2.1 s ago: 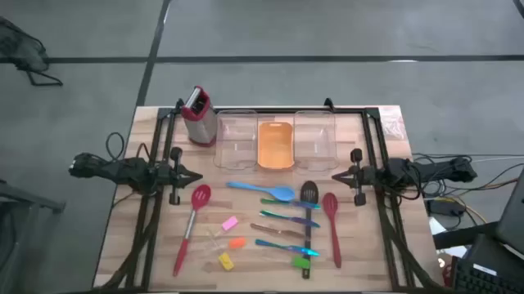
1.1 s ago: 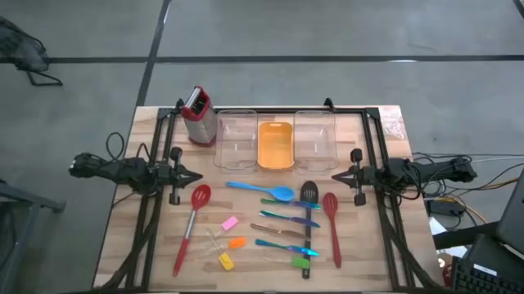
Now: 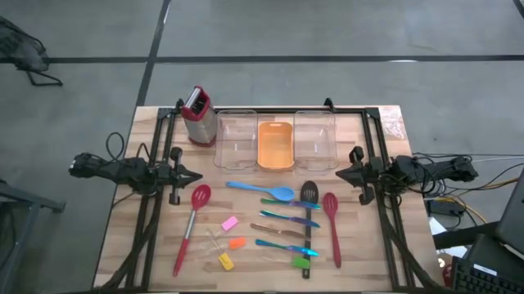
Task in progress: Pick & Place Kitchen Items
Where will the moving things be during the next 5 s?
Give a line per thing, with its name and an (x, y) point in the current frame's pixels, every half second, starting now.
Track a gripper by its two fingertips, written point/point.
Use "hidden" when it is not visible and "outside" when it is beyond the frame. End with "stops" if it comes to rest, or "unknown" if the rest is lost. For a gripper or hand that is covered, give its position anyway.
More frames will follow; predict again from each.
robot's right gripper: (336, 174)/(336, 174) (322, 179)/(322, 179) (299, 194)/(299, 189) (287, 207)/(288, 195) (292, 209)/(294, 198) stops

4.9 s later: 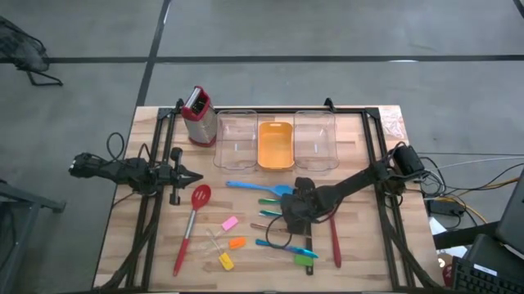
iridescent butter knife: (288, 203) (289, 202) (290, 197) (291, 184) (293, 171) (301, 159) (309, 146) (314, 138) (314, 140) (314, 142) (319, 139)
robot's right gripper: (288, 208)/(290, 200) (290, 205)/(291, 201) (291, 203)/(291, 203) (288, 200)/(288, 200) (296, 174)/(296, 174) (308, 146)/(308, 146) (317, 140)/(317, 140) (316, 143)/(316, 143) (315, 145)/(315, 145) (314, 147)/(314, 147) (318, 142)/(318, 142)

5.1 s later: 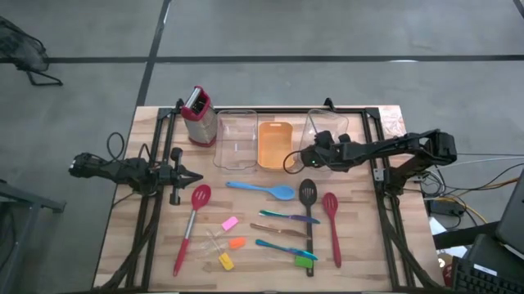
iridescent butter knife: (319, 139) (318, 152) stops
robot's right gripper: (318, 142)/(318, 142) (316, 143)/(319, 142) (294, 163)/(297, 159) (284, 206)/(285, 199) (279, 219)/(279, 211) (281, 220)/(282, 213) (282, 220)/(282, 216) (282, 218)/(282, 216) (280, 218)/(280, 215) stops

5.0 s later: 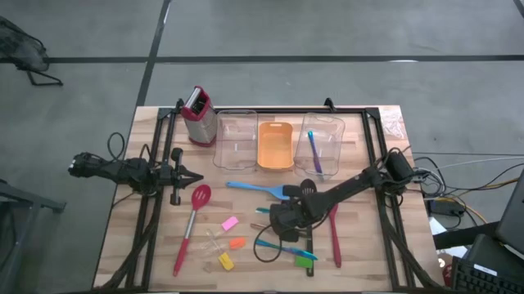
iridescent butter knife: (286, 214) (289, 206) (296, 190) (305, 173) (311, 149) (318, 137) (318, 142) (319, 148) (321, 154) stops
robot's right gripper: (280, 214)/(280, 212) (283, 206)/(283, 204) (290, 190)/(291, 188) (301, 170)/(303, 168) (308, 145)/(310, 144) (317, 134)/(319, 133) (314, 138)/(316, 137) (317, 141)/(319, 140) (306, 144)/(307, 143) (285, 172)/(289, 167) (280, 204)/(282, 194)

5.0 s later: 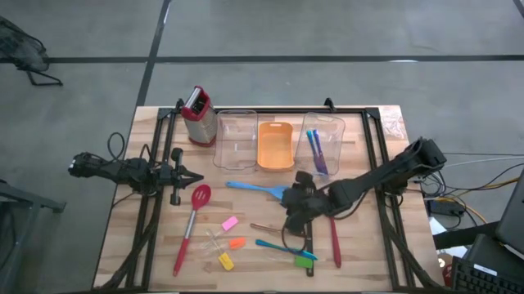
copper butter knife: (280, 231) (280, 231) (280, 231) (280, 231) (280, 232) (281, 229) (284, 217) (287, 205) (301, 165) (309, 145) (318, 142)
robot's right gripper: (280, 204)/(282, 194) (275, 221)/(276, 214) (272, 233)/(273, 224) (271, 237)/(272, 228) (273, 235)/(273, 229) (273, 232)/(273, 230) (274, 226)/(275, 223) (279, 203)/(280, 201) (297, 161)/(299, 159) (306, 141)/(309, 139) (317, 139)/(320, 138)

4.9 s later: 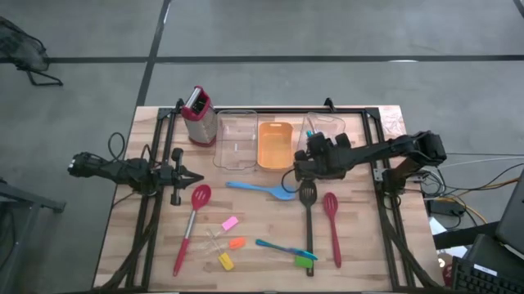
copper butter knife: (318, 142) (321, 144) (322, 145) (319, 151) stops
robot's right gripper: (316, 139)/(318, 138) (319, 141)/(322, 140) (320, 143)/(323, 142) (320, 144)/(322, 143) (309, 144)/(311, 142) (296, 151)/(301, 147) (287, 172)/(292, 164) (277, 202)/(281, 191) (273, 237)/(273, 227) (274, 252)/(275, 240) (272, 253)/(273, 243)

